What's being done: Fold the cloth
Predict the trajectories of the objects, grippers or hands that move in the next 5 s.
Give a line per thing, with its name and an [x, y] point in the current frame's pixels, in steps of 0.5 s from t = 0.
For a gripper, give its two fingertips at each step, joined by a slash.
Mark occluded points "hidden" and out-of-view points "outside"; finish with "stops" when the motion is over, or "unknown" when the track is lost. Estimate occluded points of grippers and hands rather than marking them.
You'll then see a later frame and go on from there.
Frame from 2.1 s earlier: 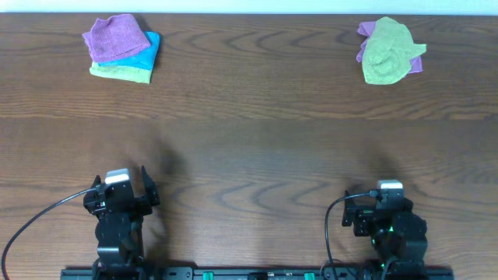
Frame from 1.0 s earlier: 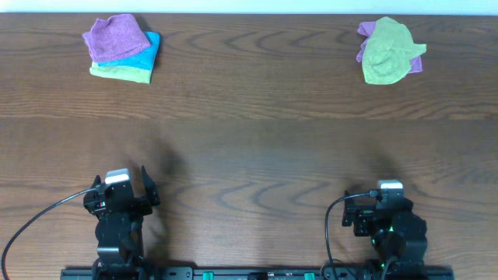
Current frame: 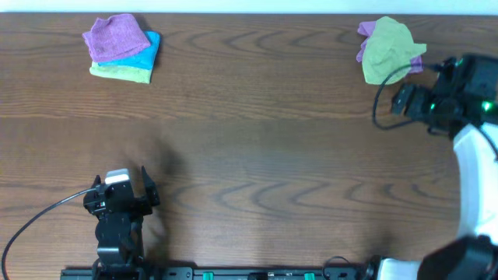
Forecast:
green cloth: [390, 51] [390, 51] [390, 51] [390, 51] [391, 51] [386, 51] [355, 65] [294, 98] [259, 111] [236, 118] [233, 116]
robot's right gripper: [395, 95]/[433, 109] [405, 51]/[443, 62] [390, 42]/[423, 52] [379, 55]/[407, 66] [387, 64]/[397, 67] [395, 47]/[395, 47] [362, 49]/[362, 49] [292, 98]/[292, 98] [253, 102]/[253, 102] [197, 130]/[219, 117] [212, 96]/[238, 86]

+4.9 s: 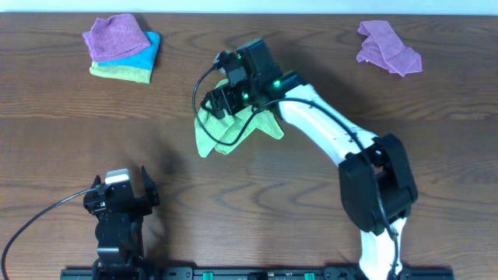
green cloth: [233, 116] [233, 116] [233, 116] [233, 116] [233, 116] [241, 114] [272, 110] [283, 106] stops
robot's right gripper: [204, 103]/[228, 91] [255, 107]/[284, 103] [255, 120]/[281, 115] [255, 123]/[277, 118] [255, 119]/[271, 116] [267, 119]/[267, 119] [311, 103]/[311, 103] [314, 92]/[338, 92] [296, 82]/[321, 78] [257, 94]/[279, 88] [251, 99]/[271, 95]

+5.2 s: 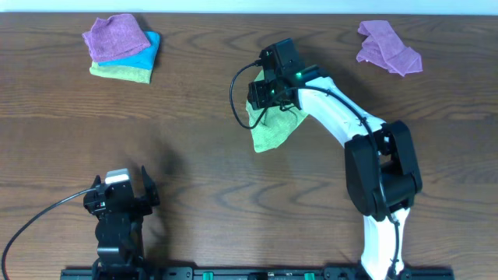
green cloth: [285, 103] [283, 103] [274, 100] [256, 96] [245, 97] [242, 96] stops
robot's left gripper: [101, 176]/[142, 168] [101, 176]/[142, 168] [101, 176]/[142, 168] [101, 176]/[143, 168] [101, 176]/[142, 168] [101, 176]/[142, 168] [101, 176]/[142, 168] [108, 174]/[149, 168] [124, 169]/[164, 170] [133, 172]/[168, 168] [132, 172]/[166, 166]
robot's right gripper: [248, 99]/[268, 96] [250, 99]/[263, 98] [248, 86]/[248, 86] [218, 83]/[219, 83] [197, 91]/[209, 88] [209, 59]/[225, 57] [228, 74]/[250, 74] [270, 94]/[291, 101] [268, 123]/[285, 132] [258, 124]/[274, 133] [258, 126]/[273, 134]

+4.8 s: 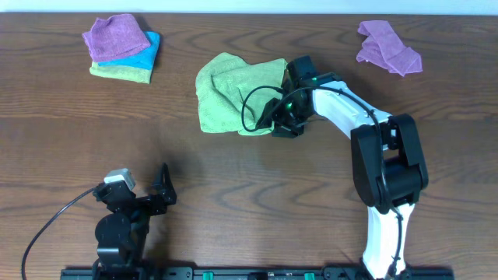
green cloth: [239, 94] [239, 94] [239, 94] [242, 97] [248, 102] [259, 105] [268, 108] stops
robot's left gripper: [130, 171]/[164, 166] [141, 172]/[173, 168] [145, 172]/[177, 170] [145, 172]/[177, 170] [156, 177]/[178, 168] [166, 154]/[184, 147] [182, 157]/[192, 135] [197, 147]/[206, 122] [215, 150]/[226, 127] [221, 147]/[232, 125] [235, 140]/[240, 129]
robot's right gripper: [257, 127]/[272, 134] [257, 127]/[272, 133] [259, 127]/[271, 133] [267, 133]/[267, 133] [297, 133]/[297, 133] [316, 136]/[316, 136] [330, 134]/[330, 134] stops

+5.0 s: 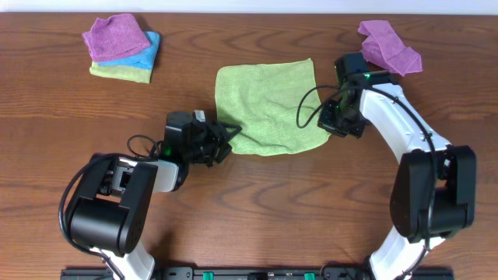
green cloth: [270, 108] [271, 107] [271, 118] [272, 129] [274, 138] [271, 133] [269, 122] [268, 111] [268, 107] stops
robot's left gripper: [235, 140]/[240, 129] [234, 135]/[234, 134] [230, 148]/[231, 148] [231, 163]/[232, 163] [229, 170]/[229, 170] [227, 163]/[227, 163] [219, 134]/[219, 133] [217, 99]/[217, 99] [225, 84]/[225, 84] [222, 85]/[222, 84] [214, 87]/[223, 74]
robot's right gripper: [330, 131]/[330, 131] [331, 138]/[331, 138] [332, 147]/[332, 147] [329, 168]/[329, 168] [333, 180]/[333, 180] [326, 162]/[326, 162] [322, 128]/[322, 128] [326, 109]/[326, 109] [322, 99]/[322, 99] [323, 94]/[323, 94] [315, 94]/[328, 100]

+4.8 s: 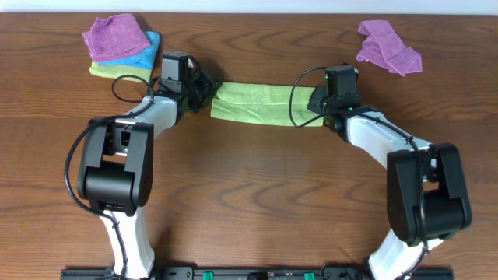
green cloth: [268, 104] [268, 104] [268, 104] [268, 104] [268, 104] [268, 104] [267, 105] [262, 103] [254, 102] [246, 101] [238, 100]
robot's left gripper: [217, 86]/[221, 81] [209, 86]/[218, 70] [236, 80]/[237, 79] [234, 90]/[234, 90] [226, 96]/[226, 96] [227, 100]/[227, 100] [226, 102]/[227, 102] stops
robot's right gripper: [320, 97]/[322, 98] [316, 97]/[332, 103] [309, 107]/[330, 119] [304, 115]/[323, 128] [303, 117]/[321, 130] [303, 114]/[319, 127] [305, 110]/[305, 110] [289, 95]/[289, 95] [257, 95]/[257, 95] [248, 93]/[248, 93] [230, 98]/[230, 98]

